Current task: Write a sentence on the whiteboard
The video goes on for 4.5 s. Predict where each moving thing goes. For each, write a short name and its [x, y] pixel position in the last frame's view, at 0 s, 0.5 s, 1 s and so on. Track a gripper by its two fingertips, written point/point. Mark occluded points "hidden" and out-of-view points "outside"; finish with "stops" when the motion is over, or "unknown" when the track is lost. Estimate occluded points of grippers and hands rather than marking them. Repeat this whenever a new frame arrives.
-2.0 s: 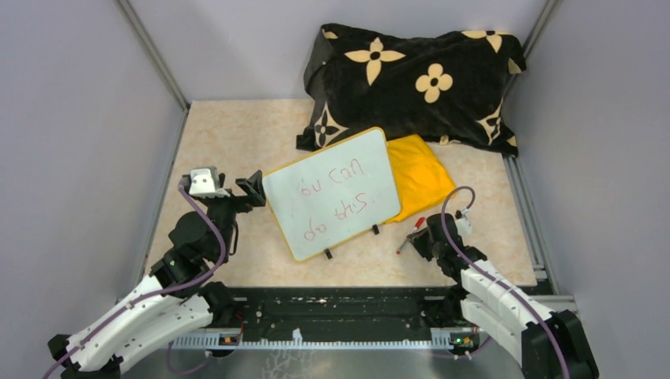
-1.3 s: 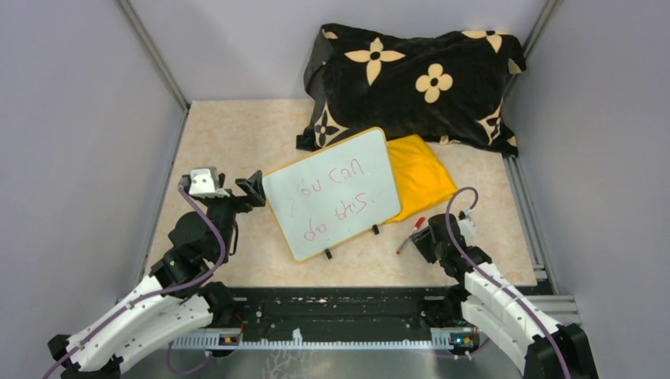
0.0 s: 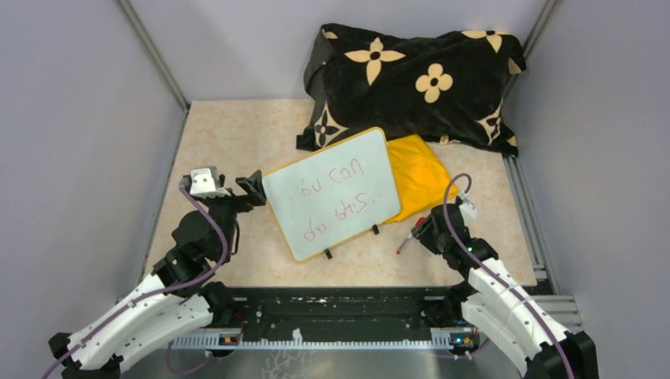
robot's left gripper: [225, 174]/[259, 170] [226, 183]/[253, 165] [237, 190]/[265, 172] [248, 150]/[283, 149] [236, 107]/[275, 109] [253, 127]/[290, 131] [258, 131]/[295, 139] [262, 133]/[298, 141] [264, 133]/[300, 143] [267, 115]/[305, 124]
robot's right gripper: [414, 229]/[422, 236] [401, 171]/[419, 181] [399, 152]/[426, 167] [401, 131]/[438, 139] [392, 120]/[435, 121] [400, 139]/[440, 140] [404, 159]/[442, 159] [408, 160]/[446, 161] [414, 157]/[450, 163] [416, 113]/[455, 125]

